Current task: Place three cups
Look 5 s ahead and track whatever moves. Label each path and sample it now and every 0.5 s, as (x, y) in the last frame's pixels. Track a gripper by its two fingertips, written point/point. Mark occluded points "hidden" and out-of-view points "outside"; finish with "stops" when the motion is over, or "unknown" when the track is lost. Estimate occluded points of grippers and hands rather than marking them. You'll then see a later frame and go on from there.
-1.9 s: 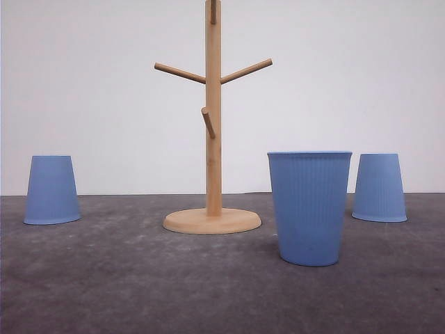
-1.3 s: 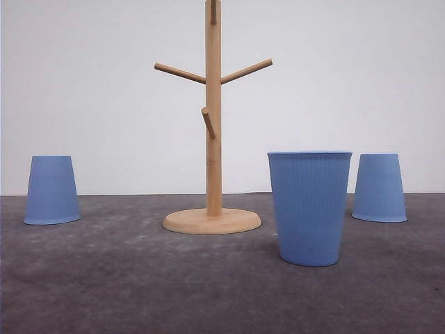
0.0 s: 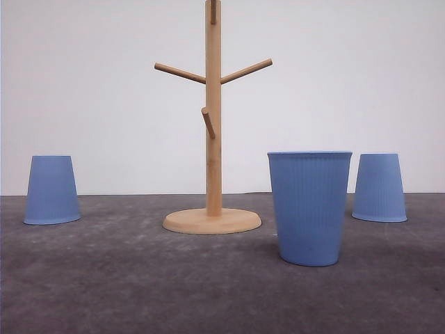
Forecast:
blue ribbed cup: (52, 191) (52, 191) (52, 191) (52, 191) (53, 191) (56, 175) (62, 117) (69, 66) (106, 57) (139, 63) (159, 73)
robot's left gripper: outside outside/(22, 96) (26, 131)/(68, 129) (40, 167)/(78, 165) (46, 173)/(71, 172) (49, 173)/(67, 172) (49, 128)/(67, 122) (52, 54)/(67, 40) (86, 29)/(98, 14) (126, 56)/(137, 40) (148, 68)/(158, 53)

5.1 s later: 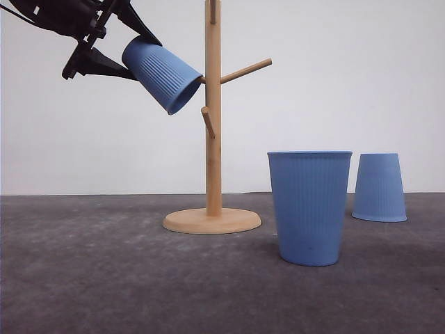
blue ribbed cup: (162, 74) (164, 76) (164, 77) (164, 82) (164, 88) stops
robot's left gripper: (148, 69)/(159, 53) (148, 72)/(162, 51) (147, 75)/(161, 54) (145, 77)/(163, 51) (118, 82)/(137, 58) (54, 48)/(74, 34) (22, 72)/(45, 58) stops
robot's right gripper: outside outside outside outside outside outside outside (384, 103)/(425, 110) (366, 142)/(402, 148) (364, 174)/(398, 179) (371, 174)/(391, 178)

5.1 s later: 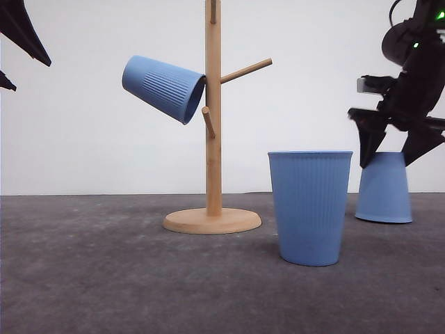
blue ribbed cup: (384, 189) (384, 81) (331, 29) (297, 48) (265, 71) (257, 76) (261, 81) (261, 83) stops
robot's right gripper: (373, 173)/(393, 177) (379, 58)/(398, 69) outside/(354, 15) (299, 20)/(310, 41) (271, 45)/(281, 66) (263, 43)/(276, 69) (272, 56)/(287, 81) (279, 55)/(295, 82) (318, 30)/(334, 59) (378, 66)/(408, 90) (379, 84)/(416, 114)

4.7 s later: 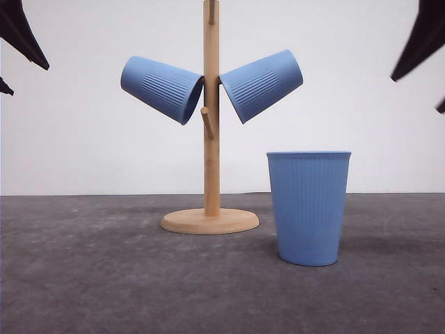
blue ribbed cup: (309, 207) (309, 207) (308, 178) (304, 129) hidden hidden hidden hidden hidden hidden hidden
robot's left gripper: (16, 77)/(41, 63) (16, 77)/(41, 63) (16, 77)/(41, 63) (18, 70)/(40, 45) outside outside outside outside outside outside outside
robot's right gripper: (399, 83)/(434, 110) (357, 114)/(396, 140) (334, 194)/(352, 200) (323, 136)/(323, 136) (228, 20)/(228, 20) outside outside outside outside outside outside

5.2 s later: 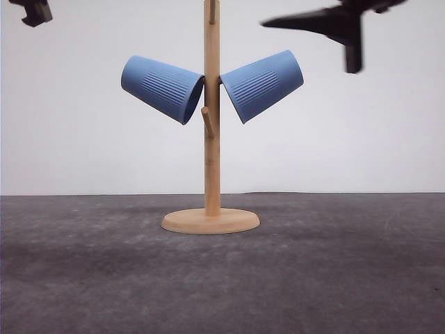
blue ribbed cup: hidden (138, 39) (135, 43) (155, 84) (180, 115) (190, 127) (199, 133) (206, 137) stops
robot's left gripper: outside (101, 41)/outside (106, 54)/(139, 26) (144, 100)/(178, 80) (164, 121)/(196, 105) (172, 130)/(203, 116) (171, 130)/(207, 113) (170, 132)/(215, 109) (120, 60)/(156, 42) (29, 70)/(63, 50) (1, 111)/(37, 92)
robot's right gripper: outside/(274, 21) (321, 34)/(328, 55) (326, 49)/(334, 68) (326, 51)/(335, 70) (328, 54)/(336, 73) (328, 55)/(337, 74) (329, 55)/(337, 74) (329, 55)/(338, 74) (338, 70)/(349, 89) (383, 81)/(405, 95) (401, 102)/(424, 113)

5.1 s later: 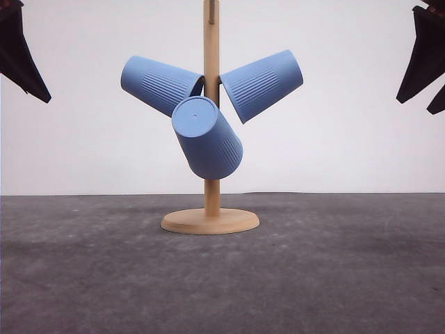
robot's left gripper: (1, 111)/(37, 92) (21, 100)/(21, 100) (6, 92)/(6, 92) outside outside stops
robot's right gripper: (401, 102)/(424, 113) (413, 107)/(414, 108) (412, 107)/(413, 107) (412, 106)/(413, 107) (412, 106)/(413, 106) (412, 106)/(413, 107) outside outside stops

